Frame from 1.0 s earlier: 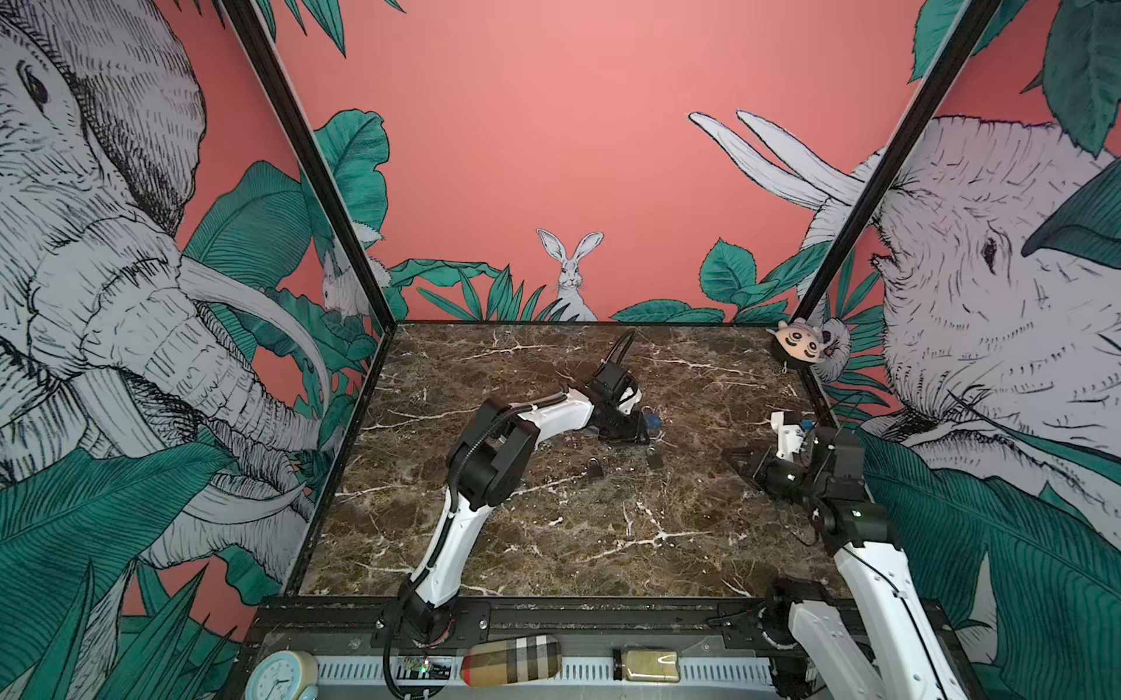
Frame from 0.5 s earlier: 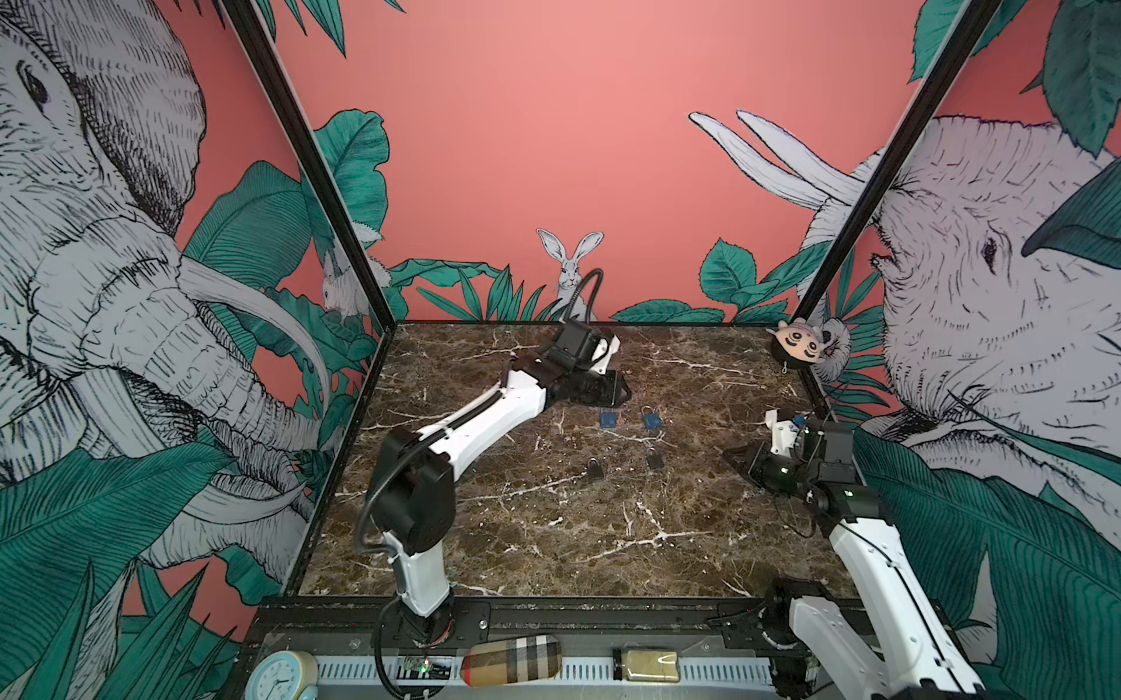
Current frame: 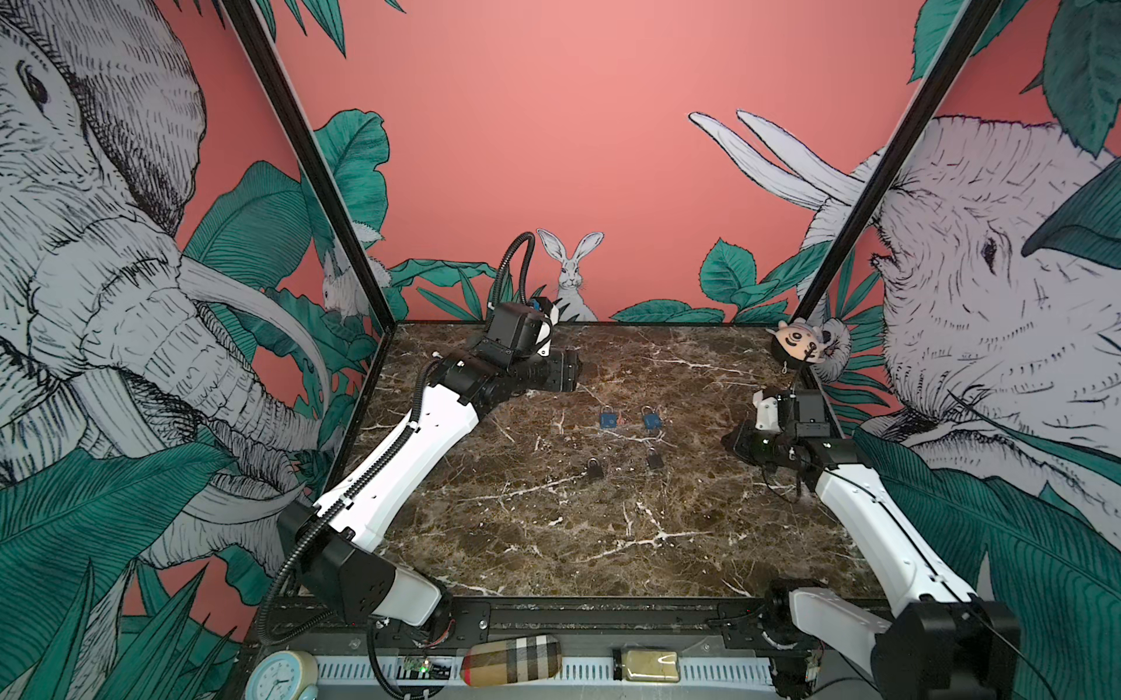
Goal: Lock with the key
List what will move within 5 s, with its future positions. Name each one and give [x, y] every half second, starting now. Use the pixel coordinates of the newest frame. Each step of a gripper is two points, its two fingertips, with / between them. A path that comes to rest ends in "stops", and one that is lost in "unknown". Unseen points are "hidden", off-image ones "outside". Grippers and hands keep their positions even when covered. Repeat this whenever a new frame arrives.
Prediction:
robot's left gripper: [542, 362]/[576, 365] [490, 386]/[537, 386] [468, 411]/[517, 409] [468, 418]/[516, 415] [472, 422]/[519, 419] [473, 420]/[520, 417] [466, 415]/[514, 415] [461, 403]/[509, 406] [465, 403]/[511, 411] [430, 404]/[477, 408] [431, 419]/[474, 422]
robot's right gripper: [722, 439]/[722, 439] [700, 445]/[701, 445] [685, 450]/[686, 450] [674, 450]/[674, 450] [668, 454]/[669, 455] [663, 448]/[675, 454] [668, 435]/[702, 448] [690, 412]/[730, 421] [721, 419]/[767, 425] stops

